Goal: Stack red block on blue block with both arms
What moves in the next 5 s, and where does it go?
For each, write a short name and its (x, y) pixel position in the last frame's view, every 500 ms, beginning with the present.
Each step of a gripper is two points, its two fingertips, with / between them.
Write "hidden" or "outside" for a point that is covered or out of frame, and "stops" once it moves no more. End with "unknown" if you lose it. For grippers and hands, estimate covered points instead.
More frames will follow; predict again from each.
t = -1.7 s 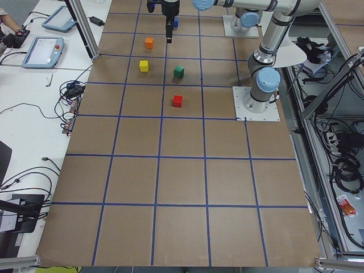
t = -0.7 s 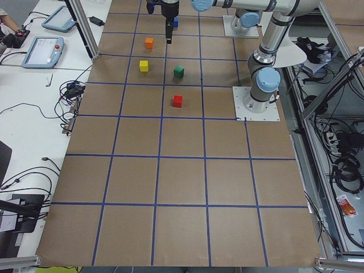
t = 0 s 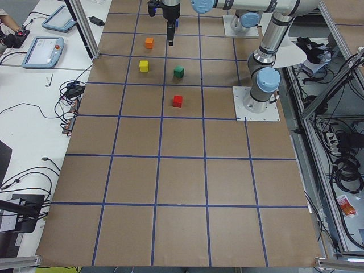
red block: (177, 101) (177, 101) (177, 101) (177, 99) (175, 93) (174, 88) (175, 78) (179, 63) (183, 48) stops
left gripper: (171, 46)/(171, 38) (172, 67)/(173, 59) (174, 89)/(175, 80) (175, 98)/(175, 90) (173, 94)/(174, 87) (172, 91)/(173, 84) (173, 82)/(174, 76) (178, 66)/(179, 60) (183, 50)/(183, 45) (181, 48)/(181, 43) (177, 47)/(177, 40)

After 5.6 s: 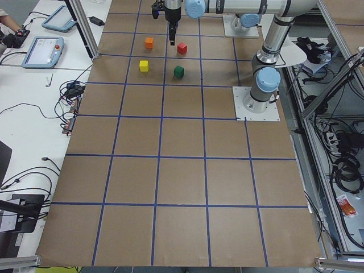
right gripper: outside outside outside (175, 38)/(180, 31) (176, 42)/(182, 35) (177, 46)/(183, 39) (177, 47)/(183, 41) (177, 47)/(182, 41) (176, 46)/(181, 41) (175, 36)/(179, 31) (173, 20)/(175, 16)

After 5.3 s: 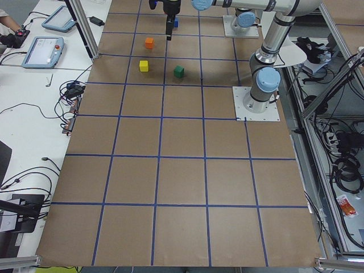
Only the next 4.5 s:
right gripper: (172, 11)/(173, 7) (173, 14)/(174, 10) (174, 17)/(175, 12) (174, 19)/(175, 14) (174, 20)/(175, 14) (174, 19)/(175, 12) (173, 14)/(174, 8) outside outside outside

